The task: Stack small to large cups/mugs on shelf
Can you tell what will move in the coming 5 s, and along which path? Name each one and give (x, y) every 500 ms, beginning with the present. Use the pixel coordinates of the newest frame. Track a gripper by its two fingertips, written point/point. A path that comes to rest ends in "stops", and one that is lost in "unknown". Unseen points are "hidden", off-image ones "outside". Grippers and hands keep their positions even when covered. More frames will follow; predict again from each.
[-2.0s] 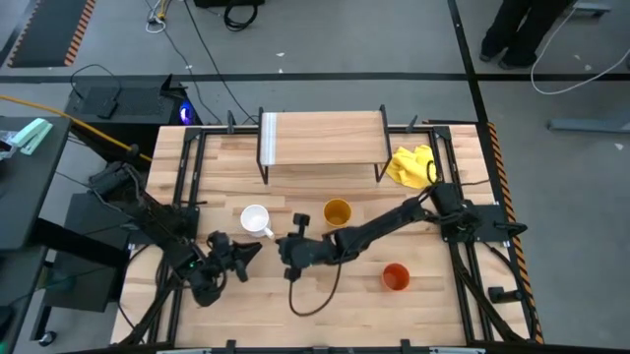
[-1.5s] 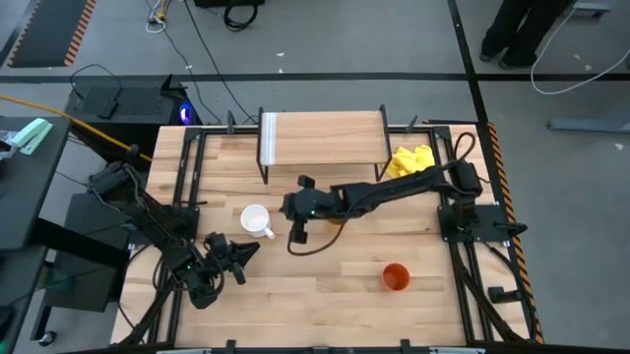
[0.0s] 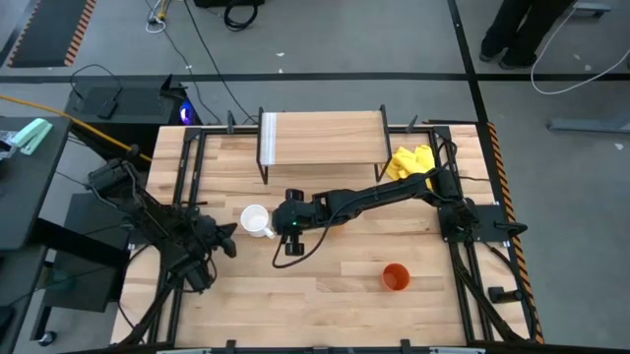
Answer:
white mug: (256, 221) (257, 222) (264, 224) (274, 227) stops
robot's left gripper: (237, 224)/(237, 224) (237, 212)/(237, 213) (252, 216)/(252, 216) (264, 216)/(264, 216) (266, 217)/(266, 217) stops
robot's right gripper: (277, 226)/(277, 226) (280, 230)/(280, 230) (281, 236)/(281, 235) (294, 247)/(294, 247) (301, 253)/(301, 253) (294, 253)/(295, 250) (305, 253)/(305, 250) (298, 254)/(299, 251) (295, 254)/(296, 251) stops

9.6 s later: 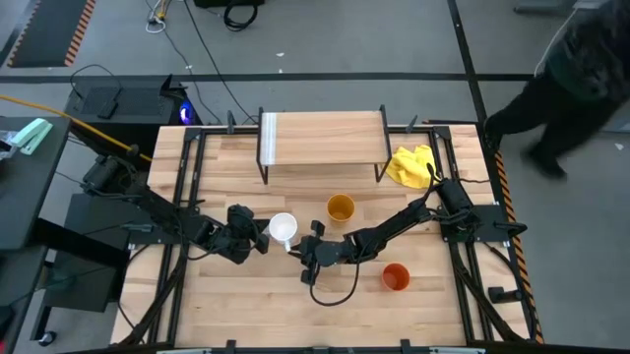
white mug: (285, 229) (286, 228) (285, 227) (284, 218) (290, 188) (296, 156) (292, 139) (287, 133) (284, 136) stops
robot's right gripper: (288, 253)/(289, 249) (288, 252)/(289, 250) (285, 251)/(285, 250) (283, 245)/(283, 245) (289, 220)/(289, 219) (295, 185)/(295, 185) (289, 158)/(289, 158) (285, 152)/(285, 152) (281, 157)/(281, 157) stops

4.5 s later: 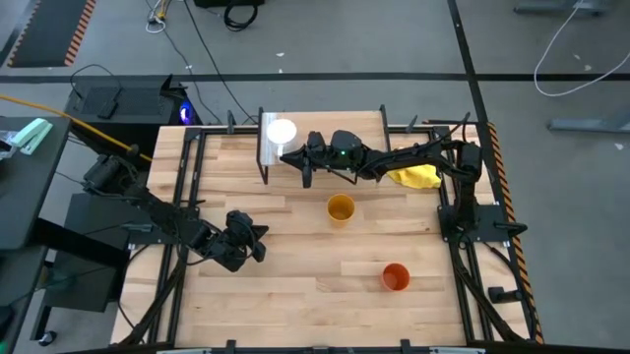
robot's right gripper: (280, 157)/(280, 157) (280, 158)/(280, 158) (280, 161)/(281, 158) (280, 160)/(282, 156) (280, 160)/(282, 157) (284, 162)/(286, 158) (296, 184)/(297, 179) (328, 206)/(329, 201) (362, 230)/(364, 225) (393, 258)/(396, 253) (403, 268)/(406, 263)

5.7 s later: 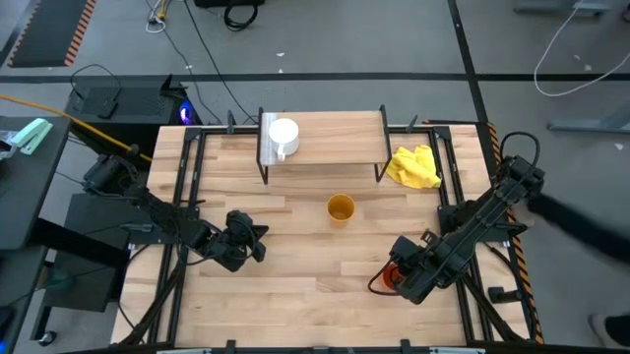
orange cup: (395, 277) (395, 277) (395, 277) (395, 277) (393, 275) (392, 274) (386, 252) (377, 215) (367, 179) (357, 152) (346, 131)
robot's left gripper: (268, 227)/(269, 228) (268, 227)/(269, 228) (268, 228)/(269, 228) (268, 228)/(269, 228) (268, 228)/(269, 228) (268, 228)/(269, 228) (268, 228)/(269, 228) (268, 228)/(269, 228) (268, 228)/(269, 228) (268, 218)/(269, 219) (257, 197)/(257, 197)
robot's right gripper: (403, 269)/(407, 263) (402, 270)/(406, 265) (402, 274)/(406, 268) (402, 272)/(403, 269) (398, 265)/(398, 265) (399, 265)/(399, 265) (400, 262)/(400, 262) (400, 240)/(400, 240) (381, 185)/(381, 185) (360, 139)/(360, 139) (345, 121)/(345, 121)

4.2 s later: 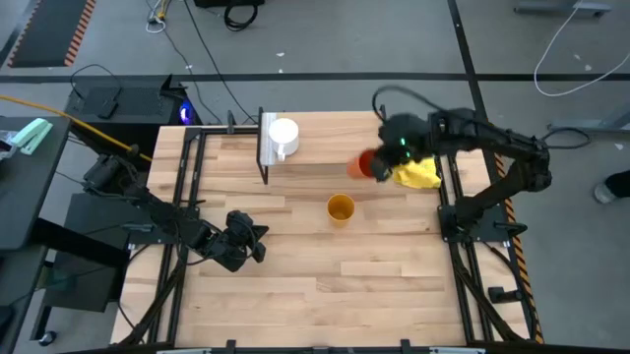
white mug: (283, 137) (283, 137) (283, 137) (283, 137) (283, 137) (286, 137) (293, 137) (300, 138) (305, 139) stops
orange cup: (363, 164) (353, 144) (342, 123) (338, 120) (337, 121) (337, 122) (341, 123) (347, 121) (350, 124) (350, 130) (348, 133)
wooden shelf with black legs: (324, 141) (324, 141) (324, 141) (324, 141) (324, 141) (326, 141) (332, 141) (339, 141) stops
robot's left gripper: (268, 228)/(269, 228) (268, 210)/(268, 211) (245, 186)/(246, 187) (229, 164)/(230, 164) (231, 148)/(231, 148) (236, 137)/(236, 137) (246, 135)/(247, 135) (256, 133)/(256, 133) stops
robot's right gripper: (378, 160)/(378, 160) (343, 132)/(343, 132) (347, 113)/(347, 113) (347, 112)/(347, 112) (345, 113)/(345, 113) (343, 114)/(343, 114) (346, 115)/(346, 115) (359, 112)/(359, 112) (357, 114)/(357, 114) (357, 122)/(357, 122) (355, 125)/(355, 124)

